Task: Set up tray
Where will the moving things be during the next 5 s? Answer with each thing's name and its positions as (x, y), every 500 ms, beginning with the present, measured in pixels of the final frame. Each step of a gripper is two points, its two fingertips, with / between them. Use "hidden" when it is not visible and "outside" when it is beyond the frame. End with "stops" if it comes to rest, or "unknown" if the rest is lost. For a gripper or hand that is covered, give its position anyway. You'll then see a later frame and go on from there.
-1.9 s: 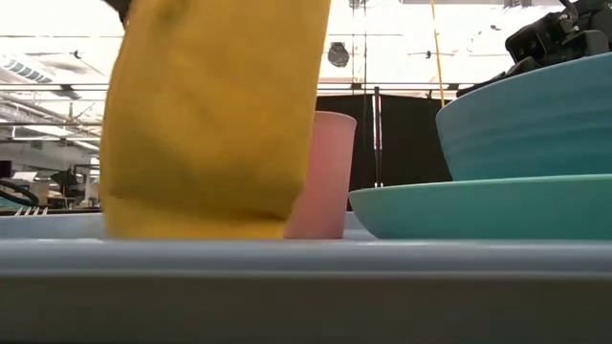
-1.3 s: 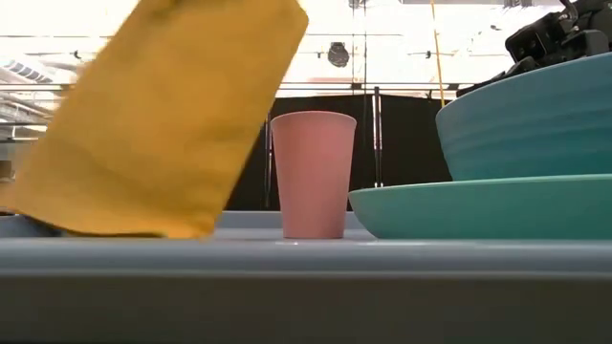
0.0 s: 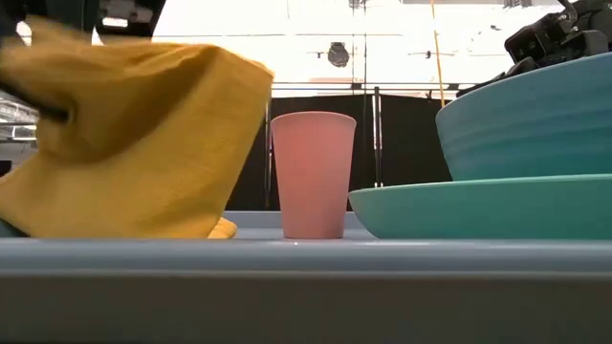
yellow cloth napkin: (129, 143) (103, 179) (81, 208) (81, 208) (81, 208) (79, 205) (78, 202) (76, 200) (117, 196) (158, 197) (167, 203)
robot's left gripper: (92, 102)/(67, 105) outside (142, 137)/(123, 117) (83, 162)/(84, 142) (80, 173)/(119, 145) (65, 238)/(117, 227) (75, 232)/(106, 222) (83, 224)/(85, 223) (134, 185)/(135, 185) (194, 175)/(195, 175) (188, 181)/(199, 176)
robot's right gripper: (461, 91)/(461, 91) (461, 91)/(461, 91) (461, 90)/(461, 90) (461, 90)/(461, 90) (460, 71)/(460, 71) stops

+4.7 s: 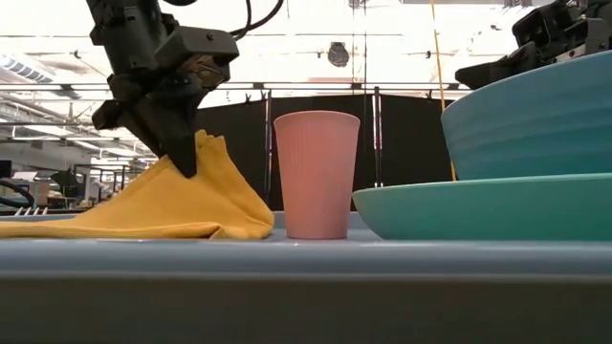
yellow cloth napkin: (167, 199) (167, 206) (139, 222) (139, 222) (139, 222) (139, 222) (144, 222) (148, 222) (148, 222) (148, 222) (157, 222)
pink cup: (317, 174) (317, 174) (317, 174) (317, 174) (317, 174) (318, 174) (324, 174) (332, 174) stops
robot's left gripper: (194, 179)/(196, 178) (185, 182)/(203, 173) (172, 143)/(188, 119) (228, 147)/(227, 142) (229, 195)/(229, 195) (223, 214)/(223, 214) (234, 247)/(234, 247) (230, 185)/(230, 185) (172, 185)/(172, 185) (172, 189)/(173, 189) (183, 218)/(183, 218)

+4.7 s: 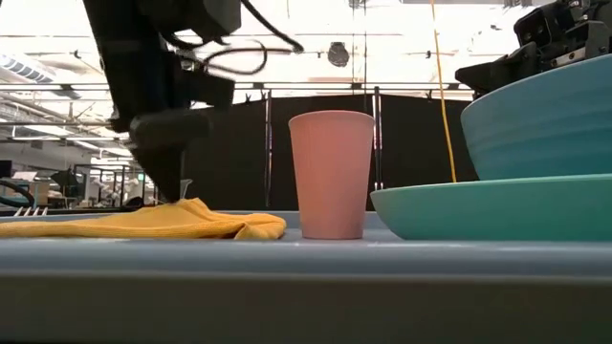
yellow cloth napkin: (148, 222) (163, 223) stops
robot's left gripper: (175, 205)/(175, 205) (191, 220)/(191, 220) (193, 189)/(193, 189) (27, 164)/(27, 164) outside (82, 139)/(86, 137) (137, 164)/(139, 163) (185, 137)/(187, 137) (190, 133)/(191, 133) (252, 19)/(252, 19) outside
robot's right gripper: (460, 70)/(460, 70) (460, 70)/(460, 70) (460, 71)/(460, 71) (460, 72)/(460, 72) (460, 71)/(460, 71) (485, 45)/(485, 45) (500, 103)/(500, 103) (502, 148)/(502, 148) (509, 95)/(509, 95) (576, 141)/(576, 141) (595, 173)/(595, 173)

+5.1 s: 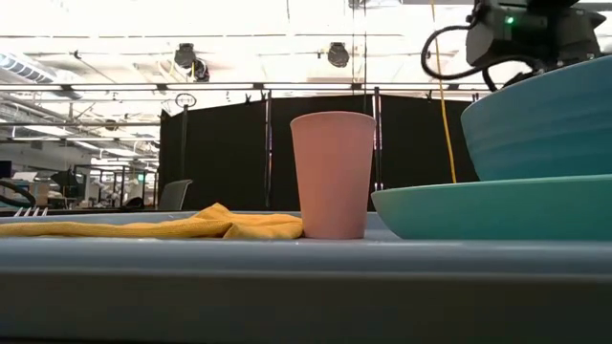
yellow cloth napkin: (163, 225) (163, 225) (175, 224) (184, 223) stops
robot's left gripper: outside outside outside outside outside (206, 4)/(206, 4) (85, 57)/(85, 56) outside outside/(30, 197) outside/(1, 260) outside
robot's right gripper: (595, 178)/(595, 178) (577, 198)/(577, 198) (558, 220)/(558, 220) (531, 186)/(531, 186) outside (526, 22)/(526, 22) (524, 32)/(524, 32) (522, 17)/(522, 17) outside outside outside

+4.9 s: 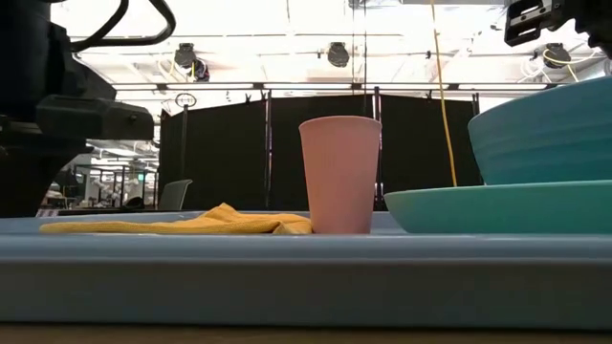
fork with orange handle: (15, 226) (26, 227) (113, 177) (219, 115) (220, 180) (244, 208) (250, 214) (249, 215) (249, 221) (250, 229) (251, 230)
robot's left gripper: outside outside (71, 177)/(73, 177) (255, 122)/(256, 121) (256, 189)/(258, 189) (274, 211)/(278, 210) (273, 211)/(277, 210) (280, 208)/(288, 206) (260, 246)/(269, 244) (262, 252)/(298, 245) (235, 213)/(283, 208)

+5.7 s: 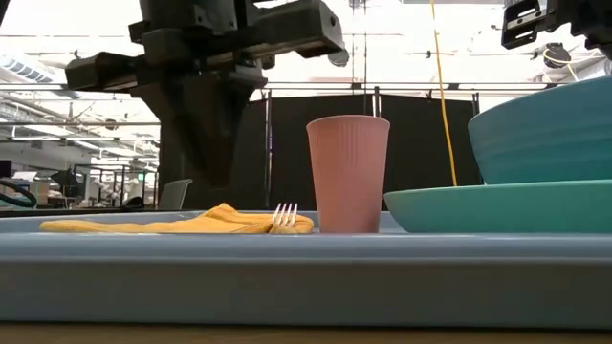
robot's left gripper: (220, 189)/(222, 189) (211, 233)/(211, 233) (205, 238)/(205, 238) (217, 234)/(218, 234) (195, 245)/(195, 245) (215, 241)/(216, 241) (93, 175)/(94, 176) outside (117, 181)/(118, 181) (104, 143)/(104, 143) outside

